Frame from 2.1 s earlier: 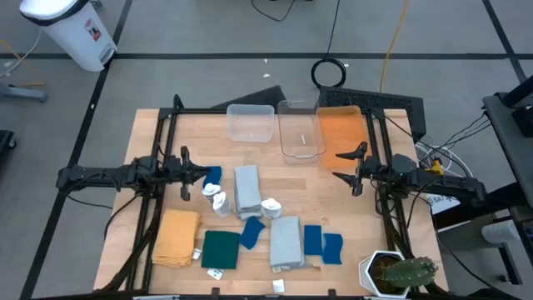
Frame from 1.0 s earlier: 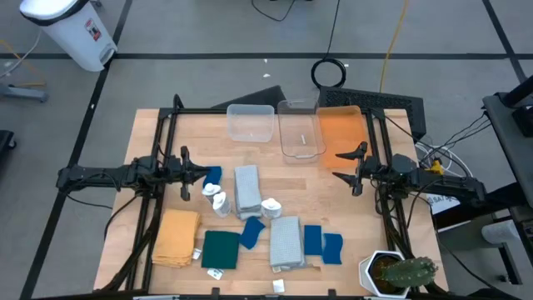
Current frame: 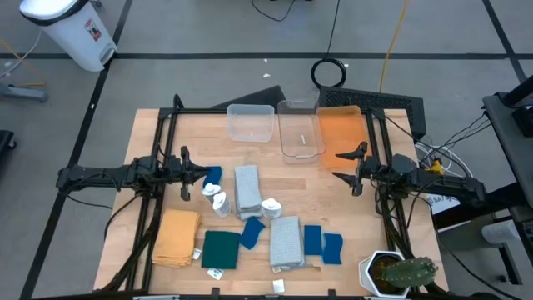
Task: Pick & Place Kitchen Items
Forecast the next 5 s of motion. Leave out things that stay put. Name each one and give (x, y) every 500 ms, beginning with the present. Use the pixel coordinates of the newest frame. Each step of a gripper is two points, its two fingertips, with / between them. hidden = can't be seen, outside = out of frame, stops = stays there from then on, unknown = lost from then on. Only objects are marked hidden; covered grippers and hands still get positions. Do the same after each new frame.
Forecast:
robot's right gripper: (332, 175)/(334, 160) (332, 175)/(334, 160) (332, 175)/(334, 160) (332, 175)/(334, 160) (332, 175)/(334, 160) (332, 175)/(334, 160) (332, 175)/(334, 160) (332, 174)/(334, 159) (339, 165)/(338, 153) (337, 176)/(333, 165) (330, 199)/(324, 185)

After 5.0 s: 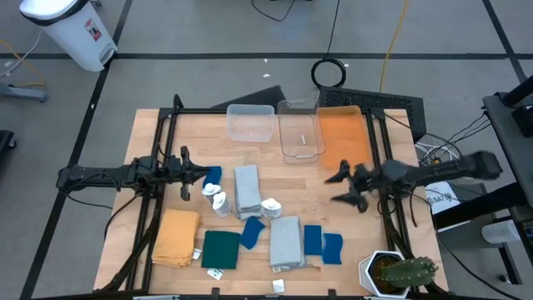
blue rectangular sponge: (312, 240) (312, 240) (312, 240) (312, 240) (313, 239) (310, 226) (304, 194) (294, 168) (282, 161) (277, 159) (276, 157)
robot's left gripper: (212, 170)/(212, 171) (212, 170)/(212, 171) (212, 170)/(212, 171) (212, 170)/(212, 171) (212, 170)/(212, 171) (212, 170)/(212, 171) (211, 169)/(211, 170) (204, 158)/(204, 159) (208, 146)/(209, 154) (254, 139)/(258, 158) (277, 147)/(280, 163)
robot's right gripper: (330, 199)/(324, 185) (313, 228)/(310, 213) (314, 234)/(312, 219) (316, 235)/(314, 224) (315, 230)/(314, 226) (312, 214)/(312, 214) (316, 183)/(316, 183) (308, 157)/(308, 157) (295, 158)/(295, 158) (291, 152)/(291, 152) (290, 154)/(290, 154)

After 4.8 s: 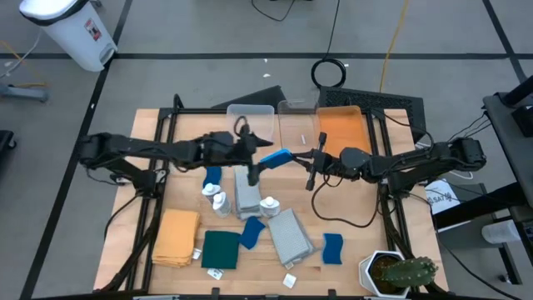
blue rectangular sponge: (276, 158) (277, 156) (274, 149) (259, 121) (252, 114) (250, 120) (243, 126) stops
robot's left gripper: (274, 144)/(278, 161) (276, 147)/(280, 163) (275, 153)/(275, 154) (255, 121)/(255, 122) (250, 119)/(250, 119) (247, 120)/(248, 122) (238, 109)/(243, 118) (245, 119)/(251, 132) (244, 150)/(247, 163) stops
robot's right gripper: (290, 154)/(290, 154) (291, 154)/(291, 154) (291, 153)/(291, 153) (293, 151)/(295, 147) (293, 151)/(295, 147) (293, 151)/(295, 147) (293, 151)/(295, 147) (293, 152)/(295, 148) (292, 184)/(292, 177) (330, 238)/(323, 226) (333, 245)/(327, 236)

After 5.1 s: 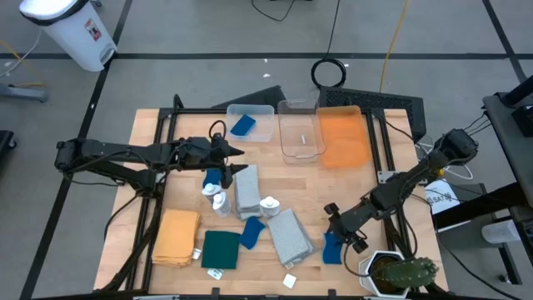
blue wavy sponge: (332, 248) (321, 234) (321, 219) (320, 218) (320, 213) (320, 207) (320, 204) (320, 204) (320, 204) (319, 204) (313, 196)
robot's right gripper: (333, 245)/(327, 236) (321, 223)/(319, 217) (316, 215)/(316, 211) (318, 233)/(318, 232) (320, 241)/(320, 241) (330, 217)/(330, 217) (322, 197)/(322, 196) (327, 214)/(327, 195) (326, 215)/(327, 195) (327, 211)/(328, 197) (319, 200)/(319, 195)

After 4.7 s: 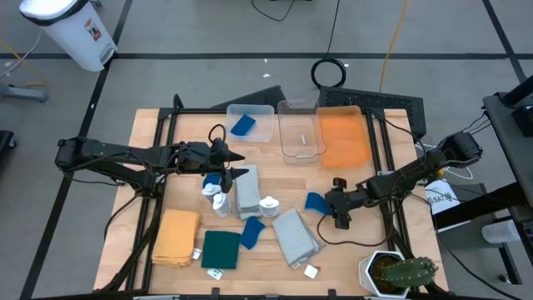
blue wavy sponge: (318, 203) (310, 191) (302, 178) (295, 162) (288, 141) (274, 120) (253, 111) (244, 117) stops
robot's left gripper: (245, 158)/(249, 170) (259, 153)/(262, 165) (283, 159)/(286, 172) (294, 161)/(297, 174) (292, 164)/(292, 164) (268, 116)/(268, 116) (247, 110)/(247, 110) (240, 118)/(241, 118) (236, 117)/(241, 117) (238, 110)/(244, 112) (237, 108)/(242, 111)
robot's right gripper: (327, 209)/(327, 199) (312, 188)/(312, 184) (304, 170)/(305, 168) (303, 170)/(303, 168) (303, 169)/(303, 167) (306, 164)/(310, 157) stops

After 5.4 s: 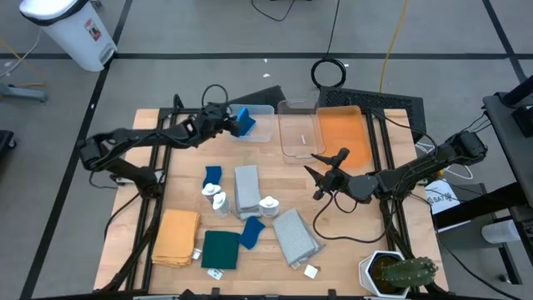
blue wavy sponge: (241, 118) (242, 118) (257, 127) stops
blue wavy sponge: (212, 177) (212, 177) (212, 177) (212, 177) (212, 177) (212, 177) (212, 177) (212, 177) (211, 174) (209, 170) (202, 167)
robot's left gripper: (230, 114)/(237, 117) (239, 118)/(245, 121) (242, 119)/(248, 122) (232, 110)/(237, 114) (216, 131)/(219, 137) (205, 150)/(209, 156) (205, 169)/(210, 174) (195, 160)/(202, 165) (210, 166)/(215, 171) (203, 160)/(209, 164) (192, 163)/(200, 164)

